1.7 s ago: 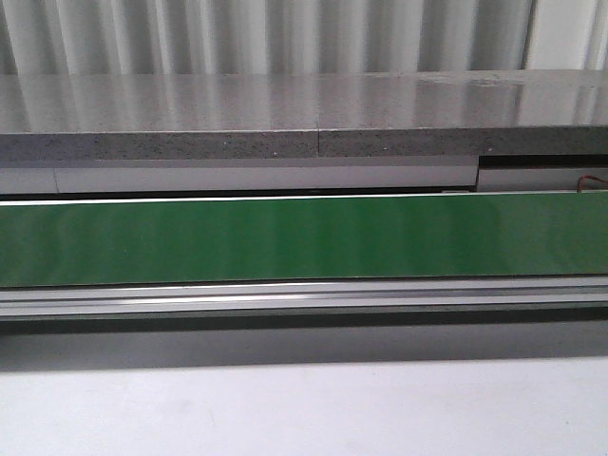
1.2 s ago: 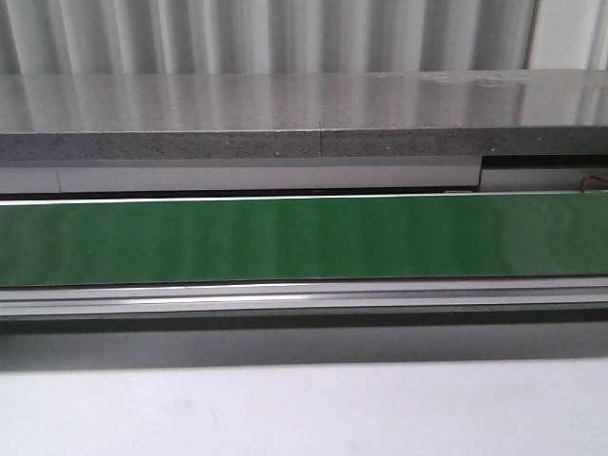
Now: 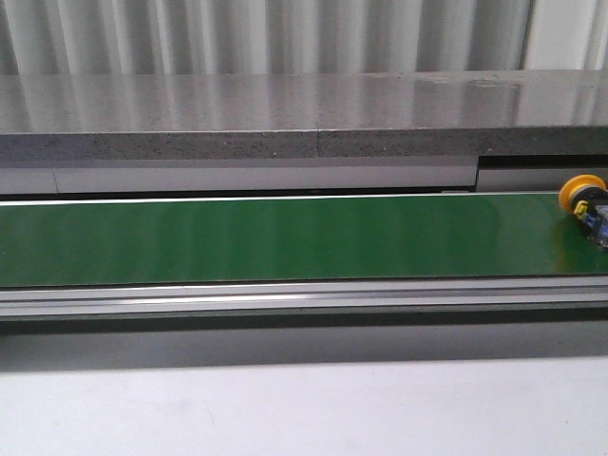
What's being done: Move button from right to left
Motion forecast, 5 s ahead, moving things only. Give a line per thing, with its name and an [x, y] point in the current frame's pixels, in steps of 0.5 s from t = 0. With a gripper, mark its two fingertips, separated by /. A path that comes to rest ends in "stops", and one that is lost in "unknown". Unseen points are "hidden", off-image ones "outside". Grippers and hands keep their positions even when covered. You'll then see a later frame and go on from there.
yellow-capped push button with blue base: [599, 214] [567, 215] [533, 216] [497, 217] [463, 218] [428, 219] [395, 219] [359, 220] [324, 221] [289, 221] [256, 222]
robot's left gripper: outside outside outside outside outside outside outside outside outside outside/[76, 74] [181, 189]/[264, 184]

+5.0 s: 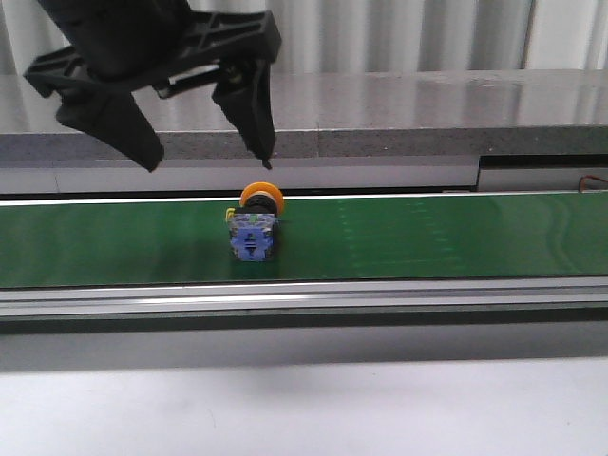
yellow-capped push button with blue base: [256, 222] [222, 223] [209, 214] [135, 142] hidden hidden hidden hidden hidden hidden hidden
robot's left gripper: [181, 189]/[264, 184] [197, 239]/[274, 241] [208, 267]/[250, 271] [138, 187]/[174, 194] outside outside outside outside outside outside outside

